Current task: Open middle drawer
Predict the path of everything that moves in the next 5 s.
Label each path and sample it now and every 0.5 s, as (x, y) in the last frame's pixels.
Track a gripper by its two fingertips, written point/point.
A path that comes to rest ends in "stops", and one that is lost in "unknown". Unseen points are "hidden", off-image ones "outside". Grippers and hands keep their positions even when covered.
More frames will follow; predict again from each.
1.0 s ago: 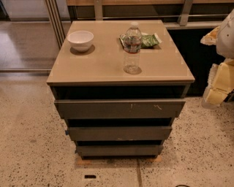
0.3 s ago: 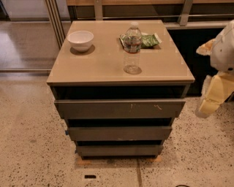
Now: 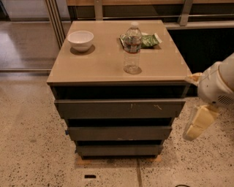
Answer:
robot gripper: (186, 79)/(186, 138) (174, 97)/(174, 149) (171, 103)/(171, 154) (166, 109)/(166, 158) (155, 119)/(156, 165) (150, 124)/(152, 168) (147, 126)/(150, 168) (147, 126)/(149, 167) (146, 127)/(149, 165) (145, 124)/(147, 161) (143, 122)/(146, 157)

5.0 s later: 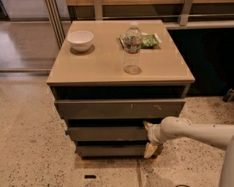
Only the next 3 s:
grey drawer: (120, 132) (120, 132) (120, 132) (120, 133) (120, 133) (120, 138) (120, 142)
robot gripper: (143, 122)/(146, 157) (142, 121)/(144, 154) (142, 122)/(143, 154) (142, 123)/(143, 156) (143, 125)/(144, 159) (143, 129)/(145, 163) (143, 134)/(146, 168)

